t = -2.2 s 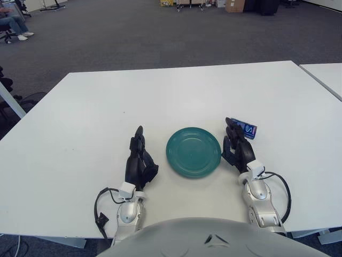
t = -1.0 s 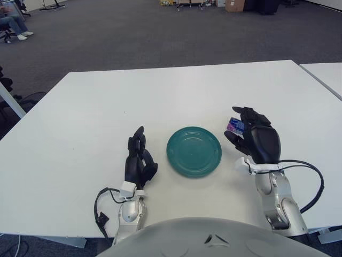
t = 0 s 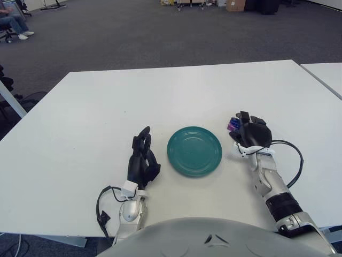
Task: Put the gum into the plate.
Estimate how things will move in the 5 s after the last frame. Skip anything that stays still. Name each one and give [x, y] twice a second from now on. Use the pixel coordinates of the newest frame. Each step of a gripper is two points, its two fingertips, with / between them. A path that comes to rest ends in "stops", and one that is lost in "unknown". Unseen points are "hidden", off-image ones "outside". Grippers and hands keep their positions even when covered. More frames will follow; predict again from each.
blue gum pack: [242, 128] [242, 126] [242, 126] [243, 126] [244, 127] [246, 125] [248, 123] [251, 121] [252, 121] [256, 121] [261, 122]
left gripper: [135, 137]/[149, 127] [136, 137]/[149, 127] [137, 136]/[150, 126] [138, 136]/[152, 126] [140, 135]/[155, 125] [142, 134]/[156, 124] [142, 134]/[156, 124] [141, 134]/[156, 124] [140, 134]/[154, 125] stops
right gripper: [230, 133]/[236, 115] [229, 127]/[236, 111] [228, 127]/[234, 111] [232, 130]/[235, 112] [233, 127]/[236, 113] [234, 123]/[238, 112] [235, 121]/[241, 110] [237, 119]/[243, 109] [238, 119]/[245, 108] [240, 119]/[247, 112] [247, 118]/[250, 114]

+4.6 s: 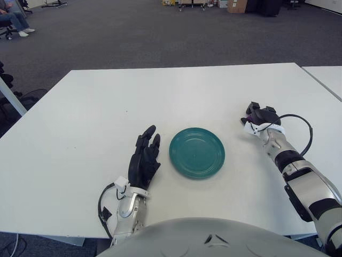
blue gum pack: [257, 122] [262, 122] [265, 123] [265, 123] [262, 122] [259, 123] [259, 119] [258, 120] [258, 120] [254, 117] [246, 112]
right gripper: [241, 119]/[247, 112] [248, 118]/[251, 115] [251, 118]/[253, 116] [251, 118]/[253, 116] [247, 120]/[250, 117] [241, 119]/[243, 113] [242, 118]/[243, 111] [242, 119]/[243, 112] [242, 119]/[243, 112] [239, 118]/[239, 111] [231, 115]/[231, 108]

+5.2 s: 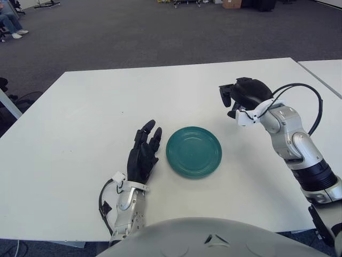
blue gum pack: [243, 110] [227, 115] [211, 119] [201, 127] [196, 135] [193, 141] [187, 141] stops
left gripper: [139, 130]/[154, 120] [140, 130]/[154, 120] [141, 129]/[155, 120] [141, 128]/[154, 119] [139, 128]/[151, 117] [136, 131]/[147, 116] [134, 139]/[151, 113] [137, 134]/[158, 110] [138, 136]/[160, 112] [137, 138]/[156, 113] [137, 128]/[150, 115]
right gripper: [228, 114]/[228, 106] [213, 119]/[211, 112] [198, 125]/[194, 117] [191, 133]/[186, 124] [184, 143]/[178, 132] [181, 147]/[175, 133] [176, 142]/[166, 121] [174, 147]/[163, 118] [173, 145]/[161, 110] [179, 140]/[167, 102] [207, 105]/[205, 72]

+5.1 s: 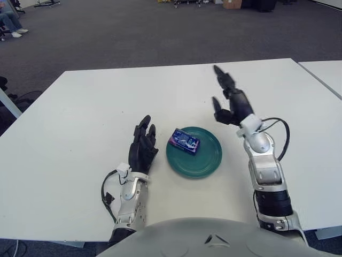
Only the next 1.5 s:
right gripper: [213, 97]/[214, 65] [237, 93]/[241, 83] [242, 105]/[247, 95] [240, 120]/[242, 111]

